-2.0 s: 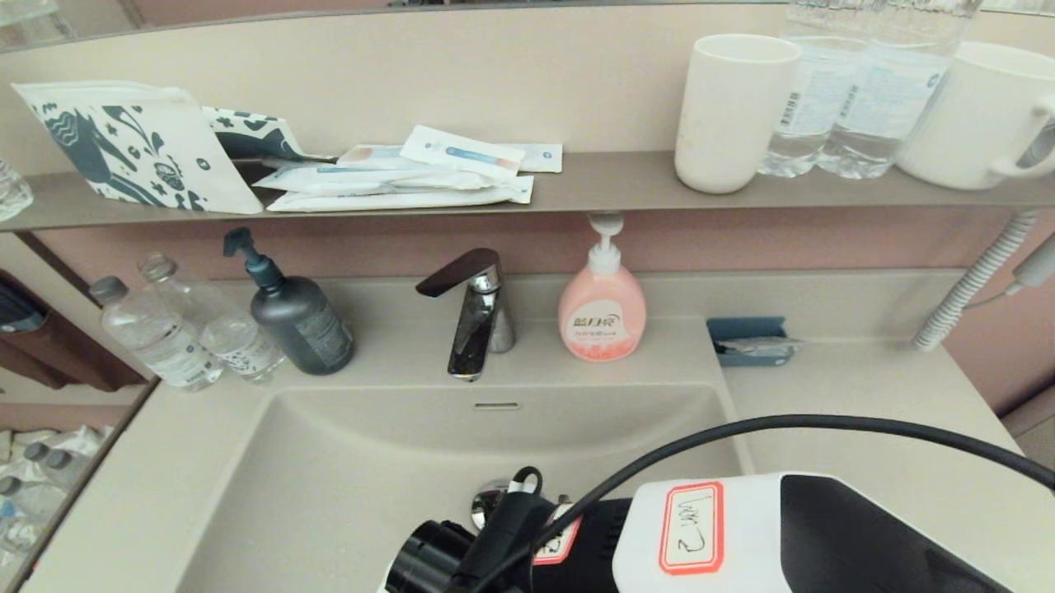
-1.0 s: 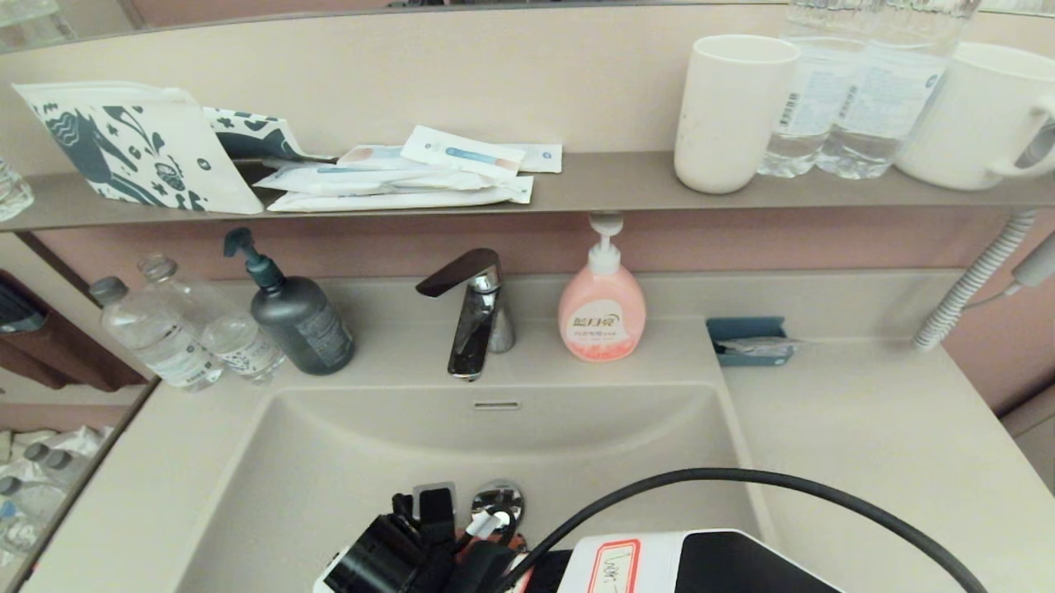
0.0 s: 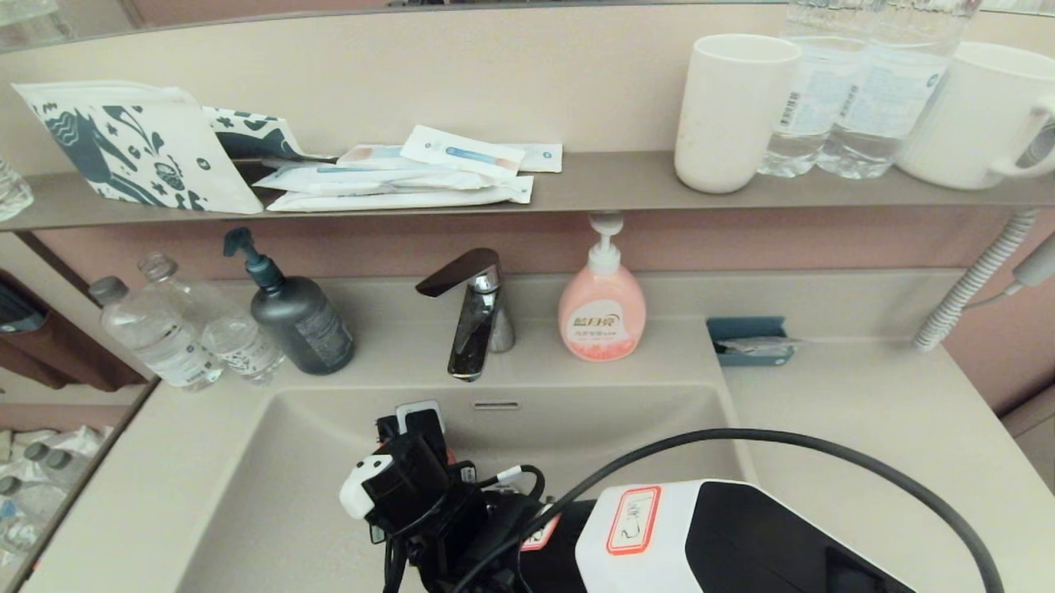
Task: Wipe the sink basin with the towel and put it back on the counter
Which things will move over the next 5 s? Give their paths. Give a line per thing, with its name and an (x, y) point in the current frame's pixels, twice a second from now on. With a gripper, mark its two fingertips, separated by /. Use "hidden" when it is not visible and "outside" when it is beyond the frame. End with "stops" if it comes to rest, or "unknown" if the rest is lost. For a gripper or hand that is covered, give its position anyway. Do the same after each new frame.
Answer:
orange towel: (448, 493) (446, 459) (452, 453) (455, 455) (458, 457) (461, 459) (475, 467) (443, 464) (447, 488) (450, 500) (460, 496)
robot's right gripper: (391, 469)/(395, 468) (401, 429)/(404, 428) (432, 411)/(435, 411) (448, 410)/(451, 409) (442, 416)/(445, 415) (456, 407)/(459, 406) (471, 402)/(474, 401) (414, 423)/(417, 422) (399, 456)/(403, 454) (396, 467)/(400, 465) (398, 467)/(402, 466)

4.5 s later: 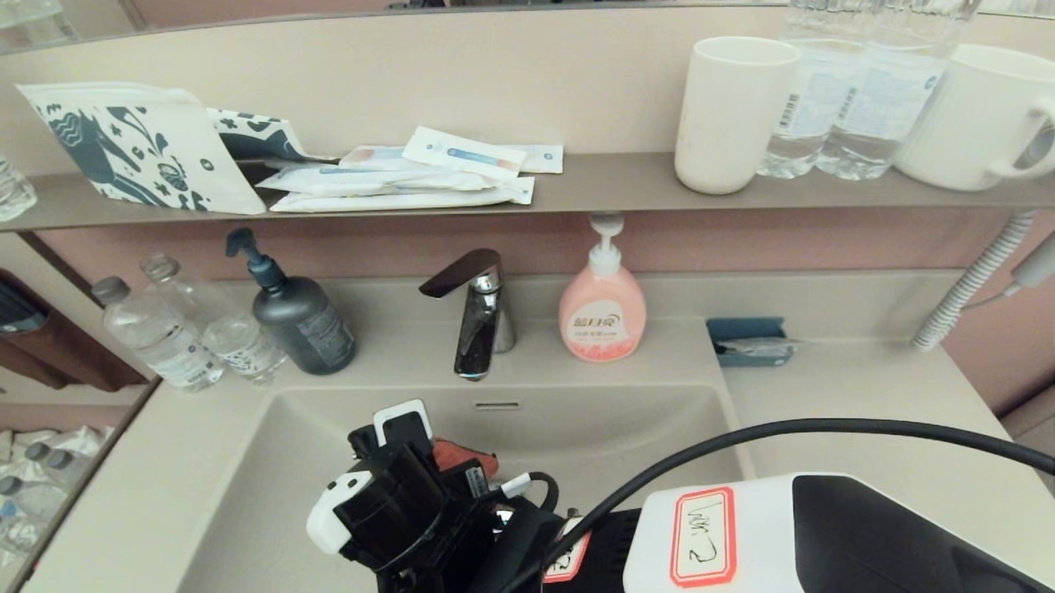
orange towel: (450, 501) (461, 496) (472, 492) (498, 474) (525, 463) (565, 447) (605, 439) (640, 434) (685, 424) (728, 409) (758, 397)
robot's right gripper: (397, 467)/(401, 465) (399, 467)/(402, 466) (417, 463)/(421, 462) (459, 439)/(463, 437) (498, 416)/(501, 415) (542, 396)/(545, 395) (573, 398)/(576, 397) (612, 406)/(615, 405) (690, 388)/(693, 388) (749, 370)/(753, 370) (783, 368)/(787, 368)

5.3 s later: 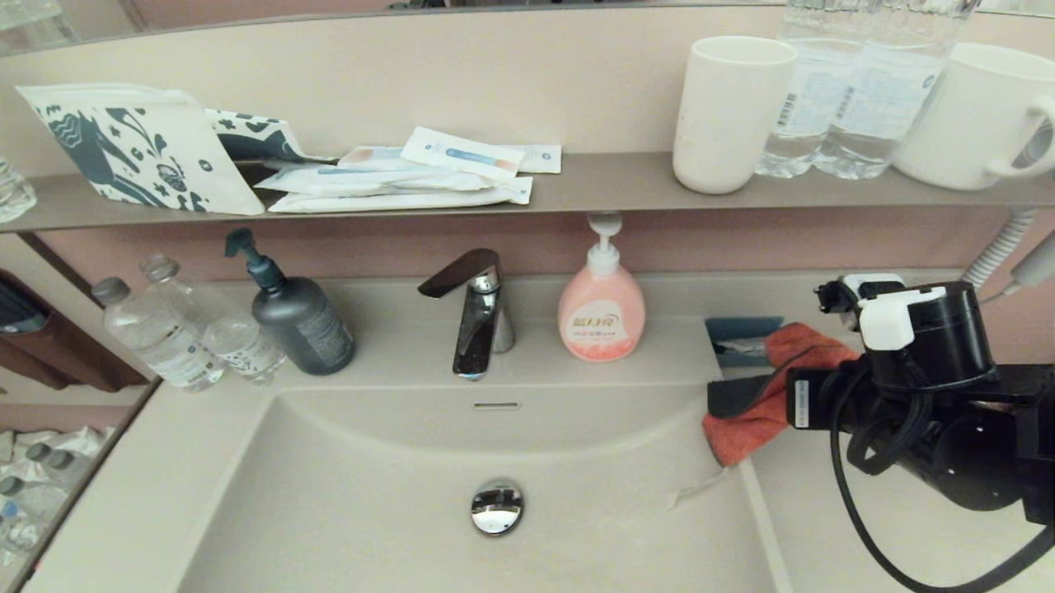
orange towel: (770, 395) (869, 461) (969, 527) (1021, 575) (972, 570) (909, 547) (871, 508) (861, 490) (848, 507) (820, 538) (832, 535)
robot's right gripper: (793, 363)/(797, 363) (820, 382)/(825, 381) (961, 481)/(966, 480) outside (991, 585)/(996, 584) (871, 537)/(875, 537) (817, 487)/(821, 488) (813, 469)/(816, 469) (810, 534)/(813, 534) (795, 591)/(798, 590) (811, 528)/(814, 528)

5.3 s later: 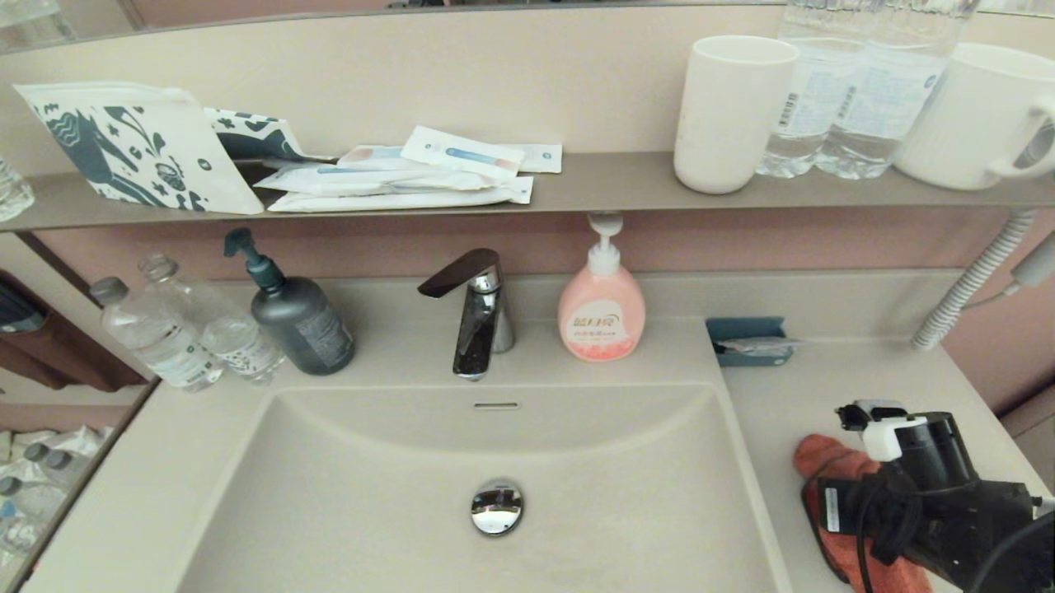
orange towel: (857, 519) (906, 509) (944, 519) (957, 559) (918, 570) (868, 527) (898, 499) (930, 503) (908, 495) (887, 488) (885, 488)
robot's right gripper: (828, 494)/(832, 495) (881, 467)/(884, 467) (944, 485)/(948, 485) (984, 571)/(989, 571) (927, 587)/(931, 587) (843, 503)/(846, 504) (895, 467)/(899, 467) (944, 482)/(949, 482) (900, 453)/(904, 453) (877, 449)/(902, 446) (849, 454)/(917, 450)

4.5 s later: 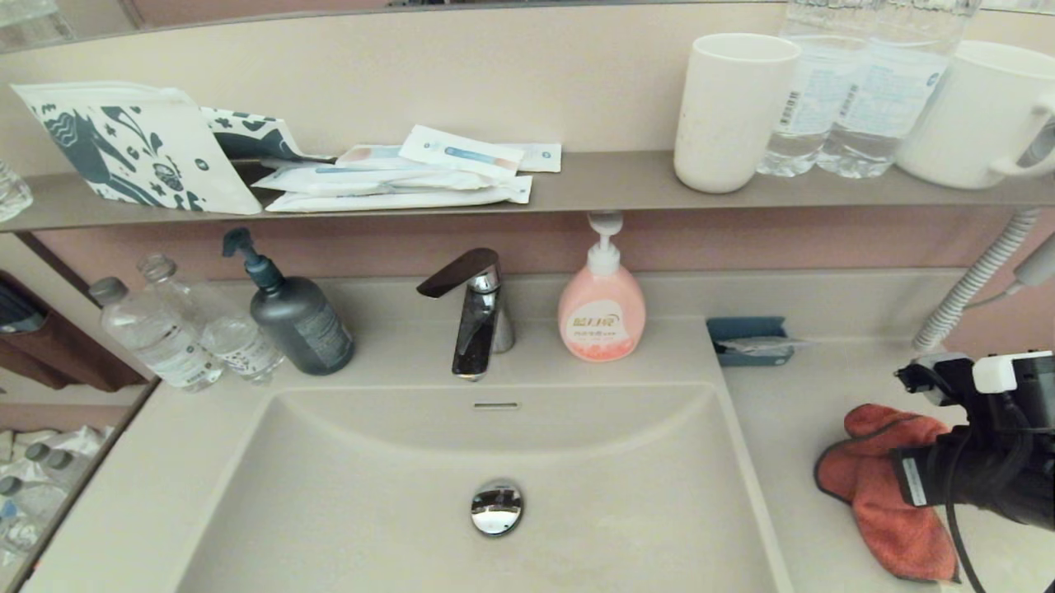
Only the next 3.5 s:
robot's right gripper: (879, 449)/(900, 446) (849, 452)/(916, 447) (872, 450)/(937, 453) (923, 463)/(925, 463) outside outside outside outside

